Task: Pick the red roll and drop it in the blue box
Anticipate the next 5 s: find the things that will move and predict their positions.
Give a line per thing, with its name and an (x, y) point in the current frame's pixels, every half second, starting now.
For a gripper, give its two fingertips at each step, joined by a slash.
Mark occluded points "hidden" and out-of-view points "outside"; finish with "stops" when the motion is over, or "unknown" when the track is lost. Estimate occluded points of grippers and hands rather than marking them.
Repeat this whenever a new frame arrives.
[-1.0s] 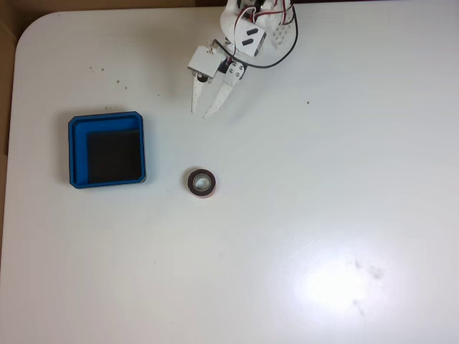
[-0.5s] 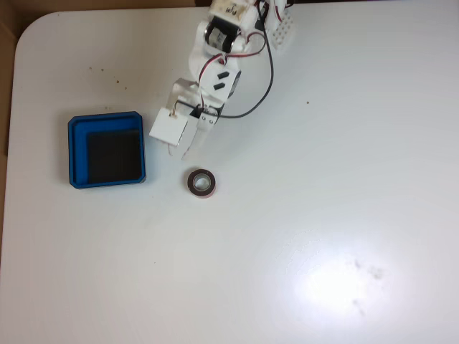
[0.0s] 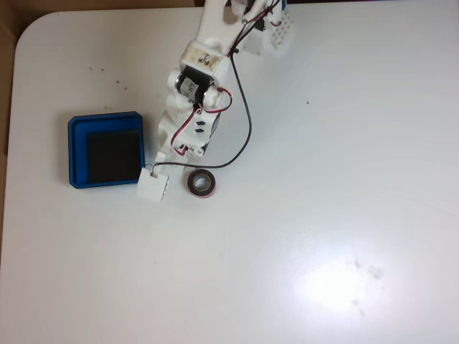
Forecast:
red tape roll: (202, 183) (202, 183) (202, 183) (202, 183) (202, 183) (202, 183) (198, 183) (192, 183) (153, 166) (119, 141) (107, 144)
white robot gripper: (174, 164)/(187, 170) (181, 175)/(194, 181) (185, 178)/(198, 184) (186, 179)/(200, 185) (187, 179)/(202, 185) (188, 179)/(203, 186) (185, 178)/(198, 184) (182, 177)/(191, 183) (145, 156)/(152, 163) (111, 130)/(118, 138) (99, 133)/(106, 141)

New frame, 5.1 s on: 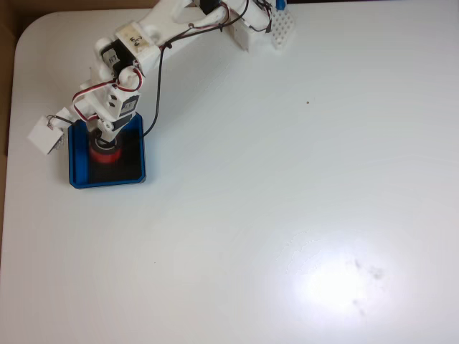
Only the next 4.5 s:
red tape roll: (105, 146) (98, 151) (92, 155) (105, 161) stops
white robot gripper: (98, 135)/(104, 143) (90, 140)/(97, 147) (84, 143)/(90, 151) (81, 139)/(89, 148) (104, 130)/(113, 139) (156, 119)/(166, 125) (224, 130)/(237, 133) (257, 136)/(270, 136) (264, 135)/(276, 134) (271, 133)/(283, 133)

